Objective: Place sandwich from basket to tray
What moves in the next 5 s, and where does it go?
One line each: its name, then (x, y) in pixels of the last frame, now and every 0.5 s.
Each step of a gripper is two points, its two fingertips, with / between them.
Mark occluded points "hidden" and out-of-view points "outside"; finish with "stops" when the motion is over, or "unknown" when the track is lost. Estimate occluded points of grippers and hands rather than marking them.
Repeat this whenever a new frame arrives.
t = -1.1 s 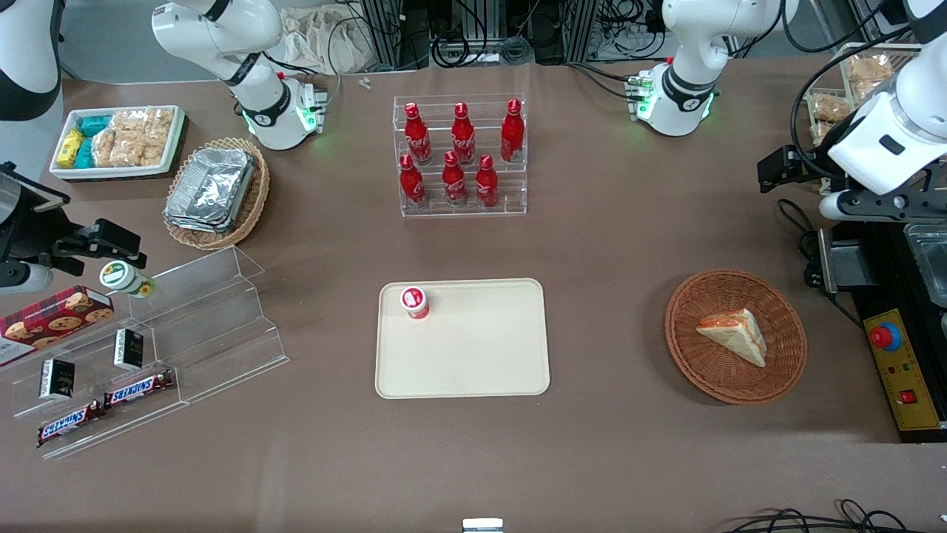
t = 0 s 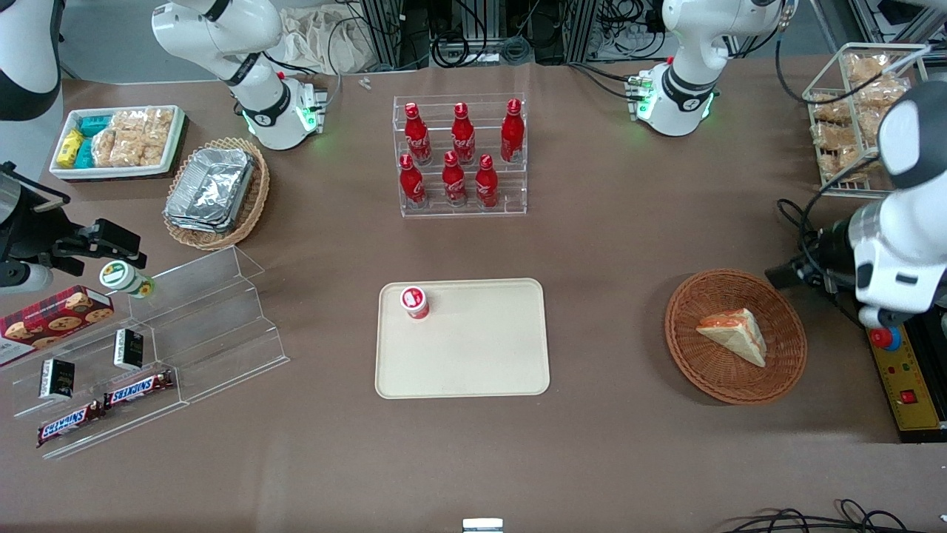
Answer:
triangular sandwich: (735, 335) (735, 335) (735, 335) (717, 324) (684, 304) (645, 287) (544, 305) (531, 328) (529, 333) stops
right gripper: (838, 299)/(864, 311) (795, 318)/(815, 315) (753, 336)/(767, 318) (716, 334)/(729, 313) (682, 312)/(700, 299) (642, 295)/(664, 289) (536, 311)/(557, 311) (521, 330)/(543, 330) (518, 336)/(542, 336) (521, 336)/(556, 334) (600, 298)/(642, 293)

